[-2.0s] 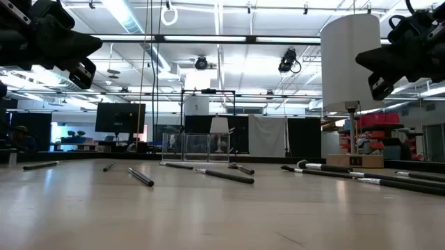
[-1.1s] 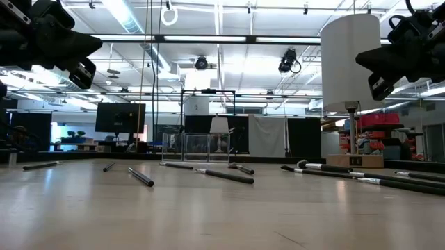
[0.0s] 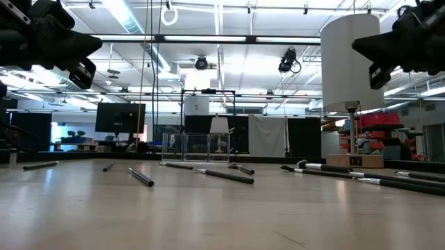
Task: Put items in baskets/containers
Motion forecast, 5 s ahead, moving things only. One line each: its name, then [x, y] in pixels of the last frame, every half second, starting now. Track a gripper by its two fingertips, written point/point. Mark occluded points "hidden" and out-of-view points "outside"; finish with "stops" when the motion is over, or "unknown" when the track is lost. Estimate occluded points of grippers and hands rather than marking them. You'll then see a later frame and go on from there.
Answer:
black fluffy makeup brush: [318, 172] [318, 172] [318, 172] [318, 172] [318, 172] [321, 172] [308, 170] [289, 155] [268, 112] [256, 66] [253, 45]
thin black makeup brush: [396, 179] [396, 179] [396, 179] [396, 179] [397, 180] [431, 182] [437, 179] [432, 179] stops
robot's left gripper: [100, 45]/[99, 44] [100, 45]/[99, 44] [100, 45]/[99, 44] [100, 45]/[99, 44] [100, 45]/[99, 44] [100, 45]/[99, 44] [100, 45]/[99, 44] [100, 45]/[99, 44] [107, 37]/[106, 35] [121, 39]/[120, 38] [172, 58]/[171, 56]
robot's right gripper: [352, 44]/[351, 46] [342, 97]/[342, 99] [333, 123]/[330, 130] [302, 155]/[305, 156] [300, 180]/[306, 180] [303, 185]/[303, 184] [278, 169]/[279, 169] [266, 153]/[266, 153] [249, 105]/[249, 106] [241, 48]/[241, 48] [231, 23]/[231, 24]

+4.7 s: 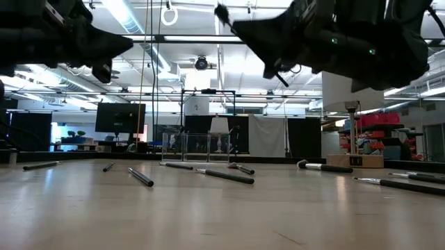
black fluffy makeup brush: [252, 47] [253, 44] [259, 43] [266, 42] [267, 42] [243, 54] [201, 77] [174, 97] [178, 117] [178, 129] [177, 131]
robot's left gripper: [134, 45]/[133, 44] [212, 56]/[208, 50] [232, 7]/outside [241, 5]/outside [236, 2]/[235, 2] [229, 16]/[228, 15] [193, 53]/[193, 52] [173, 76]/[174, 75] [179, 98]/[179, 97] [179, 113]/[180, 113] [176, 116]/[179, 115]
robot's right gripper: [233, 25]/[233, 25] [235, 25]/[234, 25] [248, 21]/[248, 21] [248, 20]/[248, 20] [248, 21]/[248, 21] [244, 82]/[241, 88] [241, 109]/[239, 115] [239, 96]/[237, 101] [240, 89]/[238, 95] stops

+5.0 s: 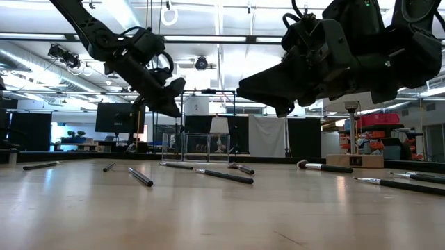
black fluffy makeup brush: [177, 131] [174, 135] [172, 137] stops
black small-tipped makeup brush: [405, 186] [405, 186] [405, 186] [405, 186] [405, 186] [405, 186] [399, 185] [396, 184] [396, 183] [350, 153] [343, 94]
robot's left gripper: [176, 116]/[179, 115] [171, 117]/[177, 116] [168, 95]/[174, 94] [190, 75]/[193, 73] [210, 94]/[214, 92] [218, 103]/[222, 103] [220, 100]/[224, 99] [220, 99]/[225, 97] [223, 98]/[227, 96] [231, 72]/[232, 67] [250, 76]/[249, 70]
robot's right gripper: [240, 86]/[238, 92] [239, 87]/[237, 94] [238, 92]/[237, 98] [249, 111]/[249, 119] [371, 128]/[366, 138] [387, 189]/[388, 189] [374, 200]/[375, 196] [385, 199]/[385, 198] [372, 191]/[372, 191] [316, 147]/[316, 147] [298, 69]/[297, 69]

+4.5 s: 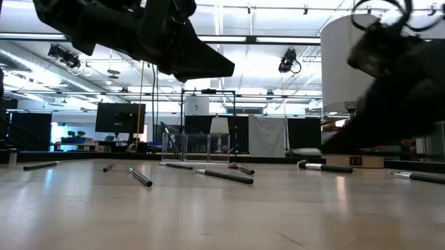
black small-tipped makeup brush: [350, 153] [343, 94] [337, 34] [334, 32] [333, 31] [333, 31] [333, 31] [301, 50] [269, 69] [238, 89] [210, 109]
robot's left gripper: [231, 72]/[232, 67] [250, 76]/[249, 70] [274, 39]/[275, 31] [289, 10]/outside [290, 7]/[290, 0] [291, 12]/[292, 5] [304, 12]/[306, 6] [305, 5]/[306, 3] [297, 16]/[297, 15] [225, 77]/[226, 77] [197, 95]/[197, 95]
robot's right gripper: [316, 147]/[316, 147] [298, 69]/[297, 69] [310, 17]/[310, 18] [308, 14]/[308, 14] [308, 14]/[308, 15] [308, 13]/[307, 14] [307, 13]/[306, 14] [307, 15]/[307, 15] [308, 44]/[304, 50] [305, 100]/[303, 106] [302, 99]/[301, 104]

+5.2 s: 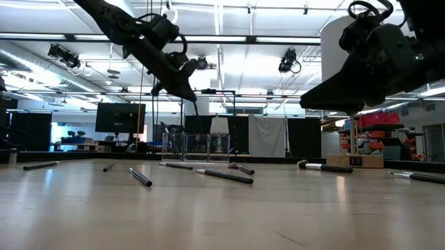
black small-tipped makeup brush: [198, 117] [201, 131] [197, 136] [195, 140] [194, 142] stops
thin black makeup brush: [432, 179] [432, 179] [432, 179] [432, 179] [432, 179] [432, 179] [432, 179] [415, 179] [397, 180] [388, 180] [388, 180]
robot's left gripper: [194, 99]/[195, 99] [197, 116]/[199, 116] [197, 121]/[199, 119] [191, 118]/[198, 116] [213, 84]/[217, 80] [238, 84]/[242, 82] [261, 108]/[267, 106] [265, 106]/[271, 104] stops
robot's right gripper: [301, 100]/[300, 104] [298, 97]/[298, 102] [298, 97]/[298, 101] [298, 95]/[297, 100] [294, 100]/[295, 106] [371, 134]/[372, 136] [410, 168]/[416, 170] [396, 183]/[397, 183] [347, 184]/[347, 184] [346, 178]/[344, 177] [380, 198]/[374, 193]

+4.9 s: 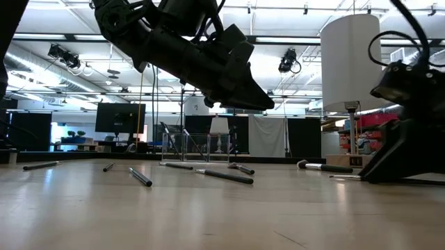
thin black makeup brush: [388, 180] [388, 180] [385, 177] [344, 74] [319, 35] [314, 36] [313, 41] [290, 58] [235, 94] [213, 116] [214, 130]
robot's left gripper: [265, 106]/[271, 104] [265, 106]/[271, 104] [266, 108]/[270, 104] [253, 70]/[254, 64] [279, 20]/[275, 6] [280, 6]/outside [283, 3]/outside [269, 42]/[269, 41] [227, 74]/[228, 74] [207, 97]/[207, 96] [210, 113]/[211, 113]
robot's right gripper: [381, 196]/[373, 191] [374, 196]/[373, 194] [364, 180]/[364, 180] [317, 51]/[316, 51] [289, 11]/[289, 12] [289, 11]/[288, 12] [289, 12]/[288, 13] [297, 80]/[293, 87] [303, 120]/[303, 124] [289, 124]/[292, 126] [281, 119]/[284, 121]

